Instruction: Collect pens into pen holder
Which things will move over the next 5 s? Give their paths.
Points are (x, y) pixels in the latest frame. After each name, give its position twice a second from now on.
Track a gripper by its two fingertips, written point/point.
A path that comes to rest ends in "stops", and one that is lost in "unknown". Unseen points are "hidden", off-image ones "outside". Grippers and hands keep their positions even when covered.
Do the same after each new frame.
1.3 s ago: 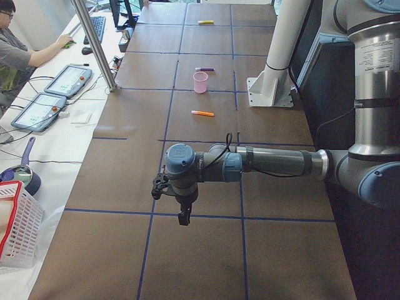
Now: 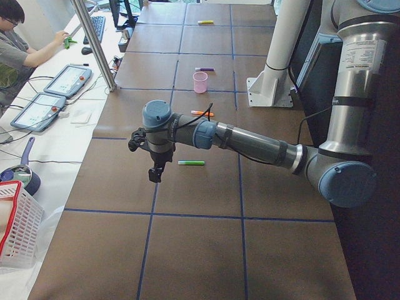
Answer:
robot's left gripper: (160, 181)/(170, 163) (169, 167)/(176, 150) (178, 162)/(180, 146) (182, 163)/(184, 149) (184, 165)/(186, 151) (185, 166)/(187, 154) (186, 170)/(187, 158) (186, 168)/(187, 158) (186, 168)/(188, 157) stops

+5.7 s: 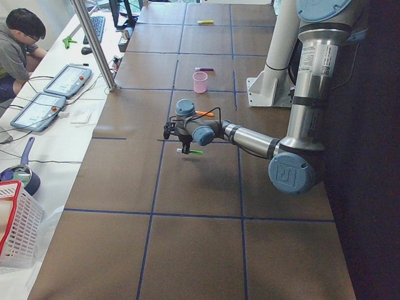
green highlighter pen: (190, 152) (189, 124) (188, 97) (186, 69) (191, 73) (196, 78) (200, 82) (201, 83) hidden hidden hidden
robot's left gripper: (187, 153)/(188, 151) (176, 122)/(177, 120) (175, 88)/(176, 85) (183, 70)/(184, 68) (188, 72)/(188, 70) (194, 74)/(194, 72) (198, 75)/(198, 65) (200, 77)/(200, 66) (195, 91)/(197, 80) (196, 96)/(199, 85) (196, 96)/(199, 85)
robot's right gripper: (205, 0)/outside (206, 0)/outside (206, 0)/outside (206, 0)/outside (206, 0)/outside (206, 0)/outside (206, 0)/outside (206, 1)/outside (206, 2)/outside (204, 10)/(203, 5) (203, 18)/(202, 12)

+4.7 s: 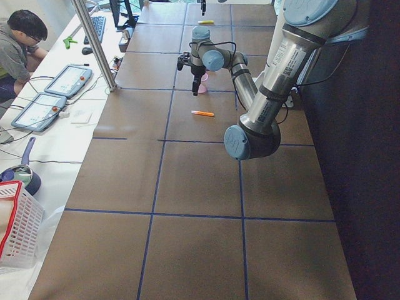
yellow highlighter pen: (206, 22) (206, 22) (206, 22) (206, 22) (206, 22) (202, 21) (199, 20) (195, 18) (188, 16) (183, 27) hidden
robot's right gripper: (202, 15)/(201, 9) (203, 19)/(202, 14) (203, 22)/(202, 17) (203, 23)/(202, 19) (203, 23)/(202, 20) (203, 24)/(202, 22) (199, 23)/(199, 22) (191, 18)/(190, 17) (184, 14)/(183, 13) (179, 26)/(178, 25) (179, 44)/(178, 43)

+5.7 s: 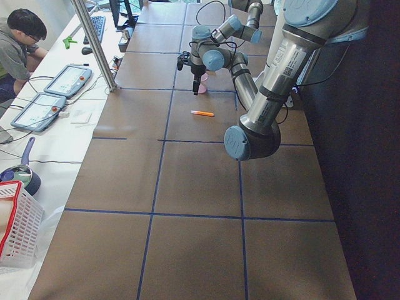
robot's left gripper: (196, 95)/(198, 84) (195, 95)/(198, 84) (195, 95)/(198, 84) (195, 96)/(198, 85) (192, 102)/(194, 91) (192, 111)/(195, 101) (193, 115)/(195, 107) (197, 115)/(199, 108) (198, 116)/(199, 109) (198, 115)/(199, 112) (198, 115)/(199, 113)
robot's right gripper: (191, 64)/(191, 62) (195, 71)/(195, 69) (196, 72)/(194, 67) (189, 63)/(187, 57) (184, 49)/(183, 43) (185, 37)/(184, 32) stops

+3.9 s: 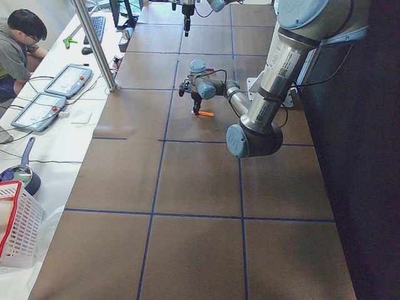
orange highlighter pen: (202, 113) (202, 112) (202, 110) (202, 109) (195, 88) (196, 81) (196, 73) (196, 69) (196, 72) (198, 75) (199, 76)
robot's left gripper: (197, 116)/(199, 109) (198, 115)/(199, 112) (198, 115)/(199, 113) (198, 110)/(198, 109) (190, 89)/(191, 87) (187, 72)/(188, 70) (191, 68)/(192, 66) (192, 68)/(193, 66) (190, 72)/(191, 70) (190, 72)/(193, 67) (192, 71)/(196, 61)

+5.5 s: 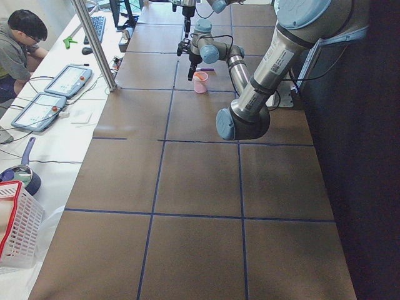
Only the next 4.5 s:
robot's left gripper: (190, 81)/(194, 71) (184, 95)/(187, 84) (183, 98)/(186, 87) (184, 94)/(187, 82) (185, 93)/(188, 81) (185, 93)/(188, 81) (185, 93)/(188, 81) (185, 93)/(188, 81) (186, 94)/(189, 82) (187, 96)/(190, 85)
robot's right gripper: (186, 38)/(185, 32) (190, 44)/(191, 38) (201, 59)/(202, 51) (205, 66)/(206, 58) (201, 67)/(201, 61) (200, 71)/(200, 66) (201, 72)/(201, 68) (202, 72)/(202, 70) (200, 67)/(200, 66) (190, 57)/(190, 55)

